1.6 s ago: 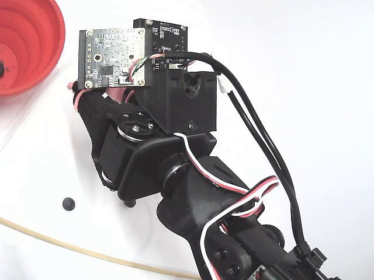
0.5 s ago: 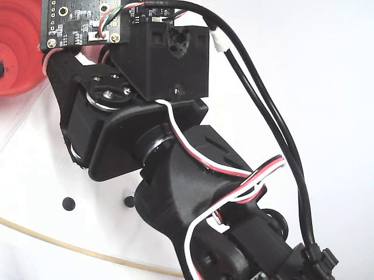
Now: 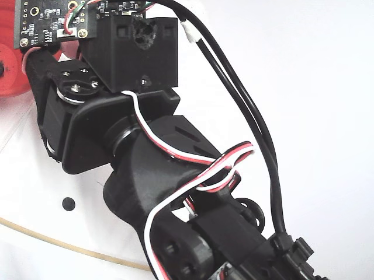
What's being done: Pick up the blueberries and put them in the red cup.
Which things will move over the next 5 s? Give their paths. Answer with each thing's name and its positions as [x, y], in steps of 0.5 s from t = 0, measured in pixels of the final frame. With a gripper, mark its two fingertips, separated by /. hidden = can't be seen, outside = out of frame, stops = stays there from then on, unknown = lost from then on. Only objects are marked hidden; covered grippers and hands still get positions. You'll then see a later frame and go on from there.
black gripper with pink fingertips: [22, 47]/[62, 47] [11, 49]/[51, 47] [0, 51]/[40, 48] [24, 66]/[66, 63] [51, 72]/[90, 73] [72, 87]/[110, 89] [94, 96]/[129, 99] [108, 103]/[141, 107] [106, 107]/[139, 110] [104, 105]/[136, 108] [102, 105]/[133, 108]

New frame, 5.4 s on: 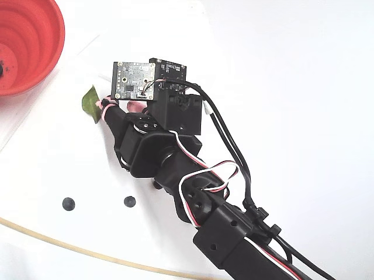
dark blueberry: [111, 102] [111, 102] [111, 102] [111, 102] [111, 102] [112, 102] [113, 103] [112, 112] [113, 110] [115, 101] [124, 82]
green leaf: [92, 104] [92, 104] [92, 104] [93, 104] [93, 103] [93, 102] [94, 102] [92, 112] [93, 116] stops
black gripper with pink fingertips: [98, 103]/[129, 106] [96, 102]/[127, 105] [93, 101]/[124, 104] [92, 101]/[122, 104] [92, 100]/[120, 103] [91, 100]/[119, 104] [93, 101]/[120, 105] [92, 111]/[119, 113] [91, 109]/[119, 111] [92, 100]/[122, 103] [97, 81]/[130, 84]

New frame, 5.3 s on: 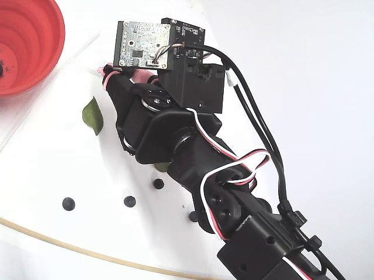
dark blueberry: [128, 71] [119, 59] [92, 57] [71, 52] [57, 50] [37, 54] hidden hidden hidden [5, 78] [5, 78]
black gripper with pink fingertips: [100, 70]/[134, 74] [88, 58]/[126, 62] [61, 56]/[102, 59] [39, 53]/[81, 53] [24, 51]/[67, 50] [5, 57]/[47, 54] [0, 55]/[44, 52] [26, 59]/[69, 59] [62, 67]/[104, 69] [93, 79]/[132, 83] [110, 98]/[146, 103]

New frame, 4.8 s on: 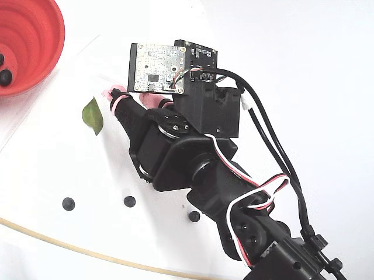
black gripper with pink fingertips: [106, 93]/[143, 97] [119, 110]/[154, 114] [134, 120]/[168, 124] [134, 139]/[166, 143] [141, 150]/[172, 155] [151, 157]/[180, 162] [150, 155]/[179, 159] [149, 151]/[177, 156] [145, 147]/[174, 154] [140, 145]/[169, 151] [136, 144]/[164, 150]

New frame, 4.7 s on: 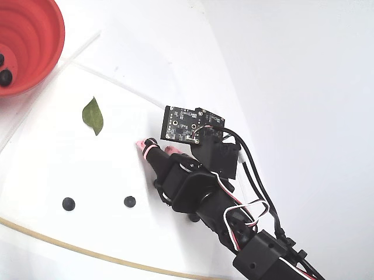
dark blueberry: [151, 144] [151, 144] [151, 144] [151, 144] [151, 144] [152, 143] [154, 143] [155, 141] [155, 138] [152, 123] [140, 107]
black gripper with pink fingertips: [138, 143]/[167, 150] [134, 144]/[162, 150] [133, 142]/[161, 148] [132, 142]/[160, 148] [132, 140]/[160, 146] [135, 141]/[160, 146] [138, 141]/[161, 145] [137, 139]/[161, 144] [136, 136]/[161, 142] [132, 122]/[159, 127] [119, 106]/[147, 111]

